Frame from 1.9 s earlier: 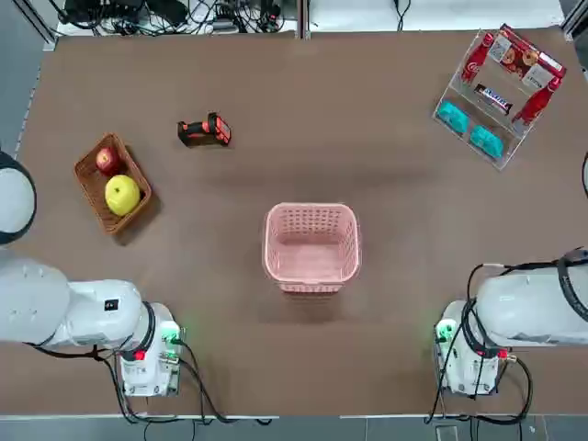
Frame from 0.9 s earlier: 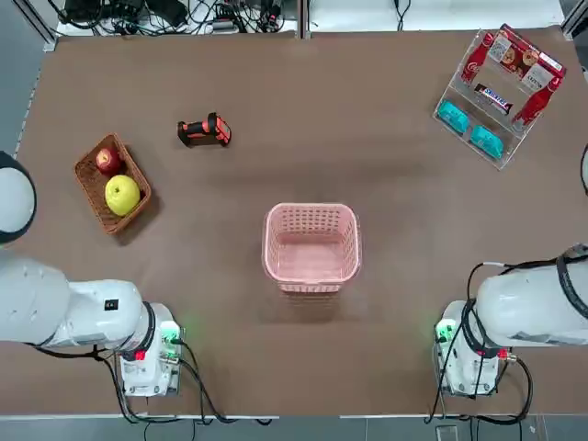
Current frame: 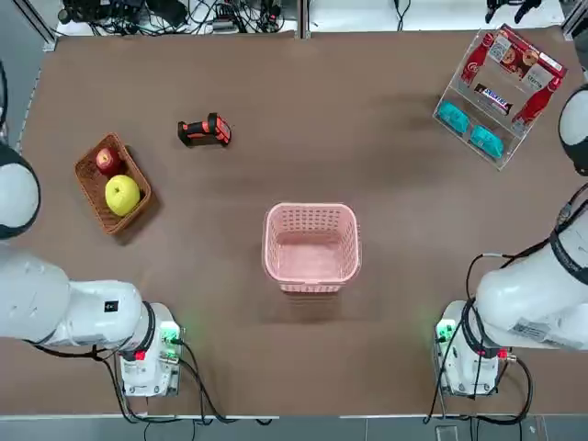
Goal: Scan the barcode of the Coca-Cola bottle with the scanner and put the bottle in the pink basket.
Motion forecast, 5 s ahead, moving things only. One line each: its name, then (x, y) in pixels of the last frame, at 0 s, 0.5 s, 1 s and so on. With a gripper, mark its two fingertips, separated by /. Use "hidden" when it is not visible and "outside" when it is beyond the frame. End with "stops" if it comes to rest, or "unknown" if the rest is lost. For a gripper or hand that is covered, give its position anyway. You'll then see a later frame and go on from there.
red Coca-Cola bottle: (476, 60) (476, 60) (476, 60) (476, 60) (476, 60) (476, 60) (475, 60) (475, 61) (474, 56) (468, 45) (428, 59)
left gripper: (95, 33)/(99, 23) (123, 48)/(127, 33) (156, 59)/(158, 42) (177, 80)/(181, 55) (186, 100)/(193, 72) (188, 119)/(198, 92) (191, 134)/(201, 109) (194, 139)/(202, 116) (195, 141)/(202, 119) (198, 142)/(203, 123) (199, 142)/(204, 126)
right gripper: (488, 22)/(517, 22) (479, 33)/(505, 32) (480, 40)/(505, 38) (476, 43)/(501, 42) (476, 45)/(497, 45) (478, 46)/(493, 47) (479, 45)/(490, 47) (480, 43)/(490, 46) (479, 38)/(490, 41) (474, 25)/(484, 28) (434, 38)/(444, 41)

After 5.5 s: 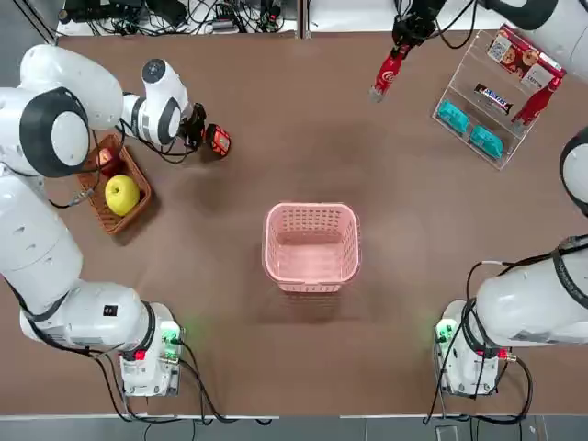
red Coca-Cola bottle: (388, 74) (368, 79) (360, 81) (339, 85) (317, 94) (304, 90) (299, 89) (295, 88) (293, 87) (291, 87) (297, 86)
black and orange barcode scanner: (209, 137) (208, 126) (213, 112) (225, 90) (237, 75) (247, 76) (250, 80) stops
left gripper: (200, 142)/(204, 130) (200, 129)/(204, 117) (203, 113)/(208, 102) (215, 93)/(219, 82) (227, 80)/(230, 69) (237, 80)/(240, 69) (240, 83)/(243, 72) stops
right gripper: (394, 51)/(404, 54) (375, 57)/(385, 60) (367, 59)/(378, 62) (346, 63)/(356, 67) (323, 75)/(333, 80) (311, 73)/(321, 78) (305, 74)/(314, 79) (301, 73)/(311, 78) (300, 72)/(309, 77) (298, 71)/(307, 76) (304, 71)/(313, 76)

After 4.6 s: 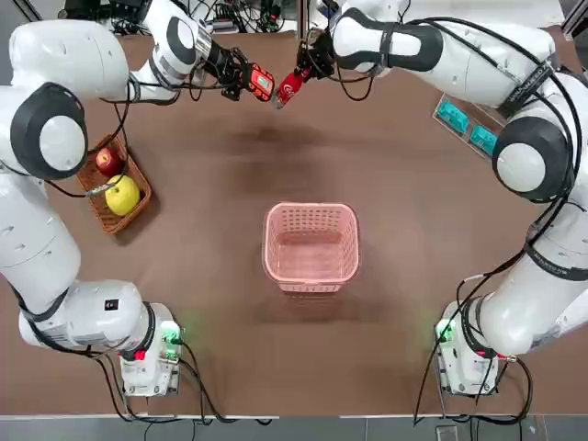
red Coca-Cola bottle: (290, 86) (299, 86) (299, 82) (312, 95) (316, 142) (315, 201) (314, 217) (314, 223) (312, 227) (311, 230) (311, 234)
black and orange barcode scanner: (252, 81) (252, 81) (252, 81) (252, 81) (249, 93) (228, 99) (220, 103) (213, 111) (210, 117) stops
left gripper: (242, 84)/(245, 73) (242, 84)/(245, 73) (242, 84)/(245, 73) (242, 84)/(245, 73) (239, 96)/(243, 85) (219, 103)/(223, 91) (210, 109)/(214, 97) (203, 117)/(207, 105) (200, 123)/(203, 111) stops
right gripper: (298, 71)/(307, 76) (306, 71)/(315, 76) (306, 65)/(315, 71) (320, 74)/(330, 78) (322, 117)/(333, 120) (315, 179)/(326, 180) (312, 198)/(323, 199) (310, 206)/(321, 207) (308, 212)/(319, 213) (307, 215)/(318, 216) (307, 219)/(319, 220)

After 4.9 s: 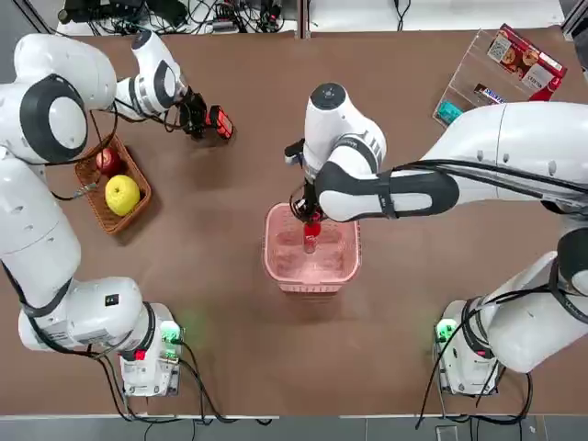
left gripper: (202, 127)/(206, 115) (202, 127)/(206, 115) (202, 128)/(206, 114) (202, 130)/(206, 112) (202, 133)/(207, 111) (201, 136)/(208, 109) (176, 117)/(190, 92) (152, 98)/(173, 75) (127, 72)/(154, 54) (82, 31)/(108, 19) outside
right gripper: (308, 219)/(319, 220) (306, 220)/(321, 220) (300, 221)/(322, 220) (352, 153)/(379, 151) (404, 84)/(435, 83) (456, 16)/(492, 15) (470, 13)/(507, 12) (485, 10)/(523, 10) (496, 4)/(534, 4) outside outside

